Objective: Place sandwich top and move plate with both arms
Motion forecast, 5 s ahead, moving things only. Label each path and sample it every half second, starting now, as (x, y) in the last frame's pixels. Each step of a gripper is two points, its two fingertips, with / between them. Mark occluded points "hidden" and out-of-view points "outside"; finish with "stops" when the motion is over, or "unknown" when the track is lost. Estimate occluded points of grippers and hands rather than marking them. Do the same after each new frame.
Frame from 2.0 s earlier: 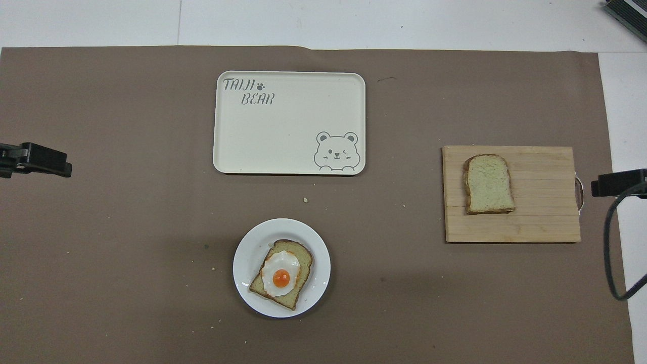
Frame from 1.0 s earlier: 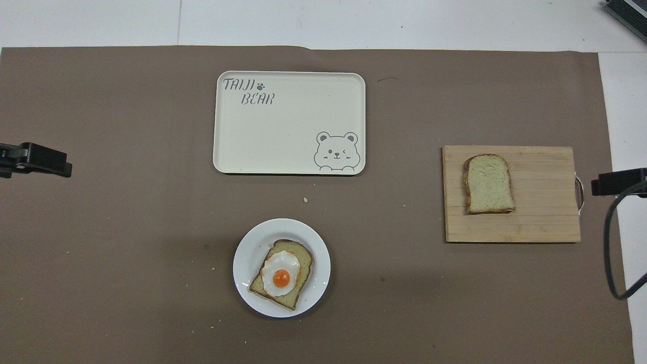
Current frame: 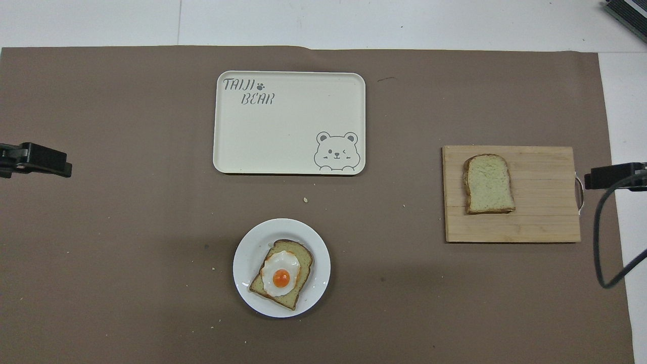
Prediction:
robot's right gripper: (641, 179)/(580, 180) (614, 170)/(558, 173) (586, 168)/(536, 173) (559, 168)/(515, 172) (545, 168)/(504, 171) (540, 169)/(503, 173) (527, 171)/(493, 174) (525, 177)/(493, 181) (514, 181)/(494, 183) (506, 181)/(504, 182) (508, 180)/(506, 180)

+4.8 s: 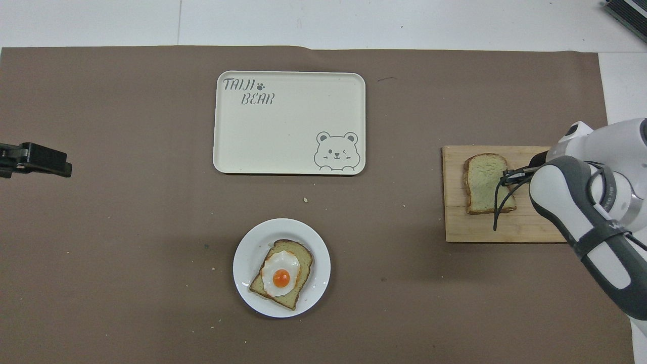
plain bread slice: (490, 184) (491, 183) (493, 187) (425, 197) (363, 209) (311, 233) (286, 256) stops
robot's left gripper: (65, 171)/(9, 172) (65, 171)/(9, 172) (65, 171)/(9, 172) (65, 171)/(9, 172) (65, 171)/(9, 172) (65, 171)/(9, 172) (65, 171)/(8, 172) (65, 171)/(9, 172) (67, 171)/(11, 172) (91, 164)/(42, 168) (148, 168)/(113, 173)
robot's right gripper: (506, 181)/(505, 181) (516, 179)/(515, 179) (499, 186)/(498, 186) (423, 198)/(421, 198) (359, 214)/(357, 214) (321, 238)/(319, 238) (304, 256)/(302, 256) (309, 258)/(303, 258) (338, 225)/(304, 224) (404, 187)/(364, 185) (461, 187)/(416, 183)

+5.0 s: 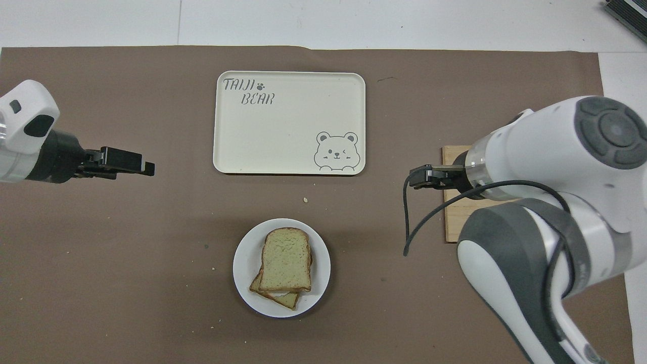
plain bread slice: (286, 260) (286, 260) (286, 260) (286, 260) (286, 260) (286, 260) (286, 257) (278, 248) (270, 199) (269, 152) (283, 122)
white round plate: (281, 268) (281, 268) (281, 268) (281, 268) (281, 268) (281, 268) (281, 265) (275, 256) (267, 208) (266, 162) (280, 132)
bread slice with egg topping: (282, 274) (282, 274) (282, 274) (282, 274) (282, 274) (282, 274) (282, 271) (276, 263) (268, 215) (267, 167) (281, 137)
fried egg: (280, 274) (280, 274) (280, 274) (280, 274) (280, 274) (280, 274) (280, 271) (274, 262) (267, 214) (266, 167) (280, 137)
robot's left gripper: (146, 168)/(110, 172) (180, 197)/(154, 199) (201, 228)/(180, 226) (213, 249)/(193, 247) (242, 264)/(221, 262) (253, 267)/(238, 265) (251, 263)/(250, 263) (238, 246)/(237, 246) (233, 205)/(232, 206) (231, 164)/(230, 164) (248, 137)/(246, 138)
robot's right gripper: (459, 187)/(414, 183) (537, 189)/(488, 180) (591, 182)/(537, 173) (646, 182)/(586, 173) outside/(604, 177) stops

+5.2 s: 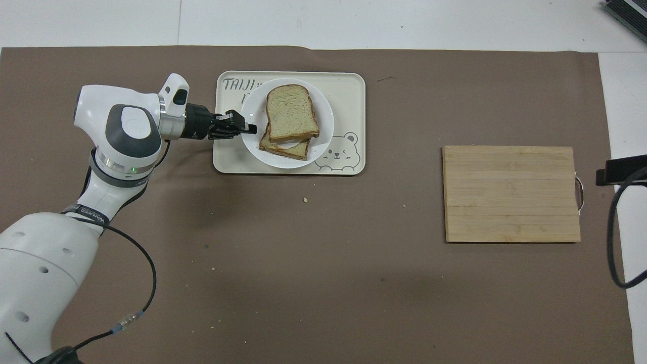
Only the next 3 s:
robot's left gripper: (254, 129)/(253, 130) (259, 128)/(256, 130) (250, 113)/(231, 124) (201, 117)/(170, 124) (130, 130)/(87, 133) (68, 162)/(15, 163) (42, 176)/outside

